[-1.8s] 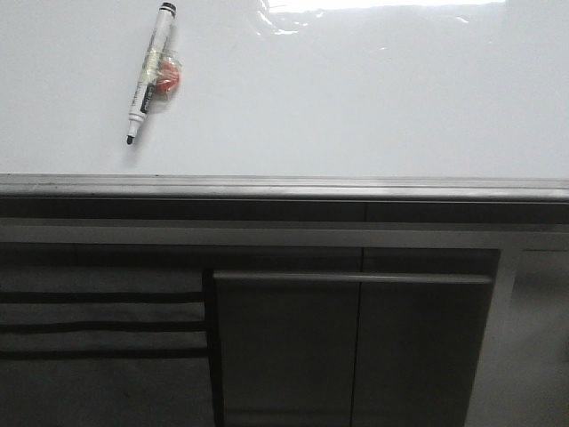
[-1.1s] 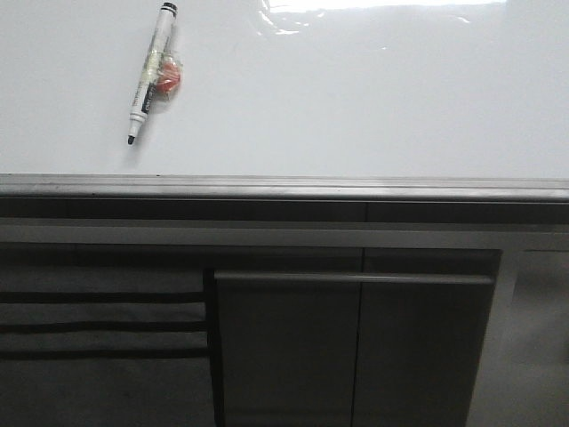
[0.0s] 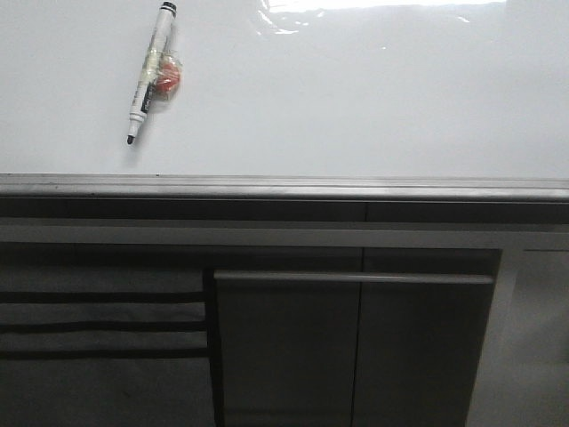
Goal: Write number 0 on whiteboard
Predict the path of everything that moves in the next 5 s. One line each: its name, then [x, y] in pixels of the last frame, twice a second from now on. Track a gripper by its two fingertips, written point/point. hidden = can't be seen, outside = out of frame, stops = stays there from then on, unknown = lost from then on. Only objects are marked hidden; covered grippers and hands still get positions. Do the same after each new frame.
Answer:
white marker with taped red magnet: [153, 73] [153, 73] [153, 73] [153, 73] [155, 73] [159, 76] [143, 53] [119, 18] [199, 29] [290, 18] [320, 3]
left gripper: outside outside [92, 80]/[21, 84] [143, 97]/[79, 97] [172, 106]/[131, 105] [169, 108]/[145, 106] [146, 85]/[121, 80] [111, 49]/[90, 40] [167, 73]/[148, 54] [246, 62]/[225, 42] [277, 39]/[256, 22]

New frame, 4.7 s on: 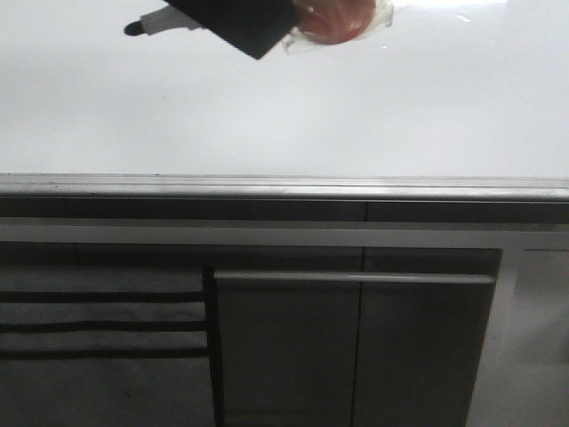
white marker with taped red magnet: [317, 4] [322, 2] [324, 2] [358, 1] [455, 6] [478, 80] [422, 59] [407, 95] [394, 44] [373, 10] [332, 4]
right gripper: outside [402, 5]/[389, 0] [403, 7]/[389, 1] outside [505, 20]/[532, 32] [492, 94]/[520, 110] [429, 66]/[451, 79] [415, 96]/[437, 109] [403, 41]/[425, 55] [411, 9]/[430, 22] [383, 7]/[402, 11]

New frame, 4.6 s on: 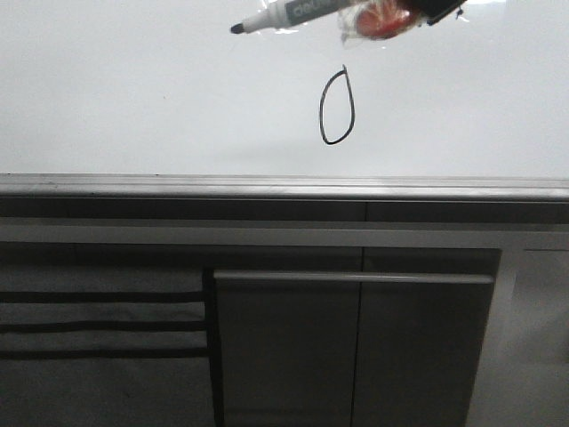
white marker with taped red magnet: [368, 5] [323, 4] [278, 3] [269, 2] [269, 1] [64, 2] [80, 37] [103, 46] [108, 64] [99, 85] [99, 85]
left gripper: outside outside [216, 44]/[196, 18] [217, 34]/[197, 13] [217, 23]/[197, 4] [48, 36]/[27, 32] [80, 80]/[53, 82] [110, 91]/[87, 93] [132, 93]/[101, 95] [18, 46]/[0, 43] outside
right gripper: [413, 5]/[432, 18] [376, 7]/[395, 10] [338, 9]/[358, 2] [348, 7]/[366, 1] [373, 2]/[386, 0] outside [548, 4]/[567, 25] [546, 3]/[567, 25] [552, 9]/[567, 25] outside outside

